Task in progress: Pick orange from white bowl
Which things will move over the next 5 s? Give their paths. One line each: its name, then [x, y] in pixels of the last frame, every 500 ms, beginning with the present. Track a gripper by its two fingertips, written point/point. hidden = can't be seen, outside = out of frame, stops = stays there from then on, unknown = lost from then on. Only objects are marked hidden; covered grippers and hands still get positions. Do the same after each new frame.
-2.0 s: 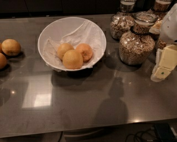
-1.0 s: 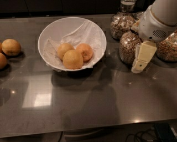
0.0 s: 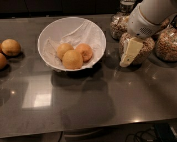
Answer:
robot gripper: [123, 65]/[121, 24] [113, 60]/[109, 18] [110, 58]/[105, 16] [107, 57]/[103, 17] [101, 56]/[97, 24] [96, 53]/[93, 27] [95, 53]/[90, 26] [92, 53]/[85, 25] [93, 55]/[84, 22] [92, 56]/[83, 25] [91, 59]/[84, 30]

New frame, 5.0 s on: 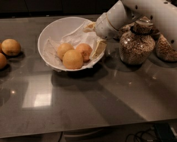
reddish orange: [84, 52] [84, 52] [84, 52] [84, 52] [84, 52] [83, 52] [84, 52] [88, 46] [90, 40] [91, 35] [91, 30]
robot gripper: [91, 59]/[84, 30] [90, 61]/[83, 35] [88, 62]/[80, 36] [86, 62]/[77, 38] [86, 61]/[76, 41] [85, 61]/[76, 44] [85, 61]/[76, 44] [88, 56]/[81, 39] [90, 52]/[82, 33] [90, 47]/[83, 27] [90, 42]/[84, 21]

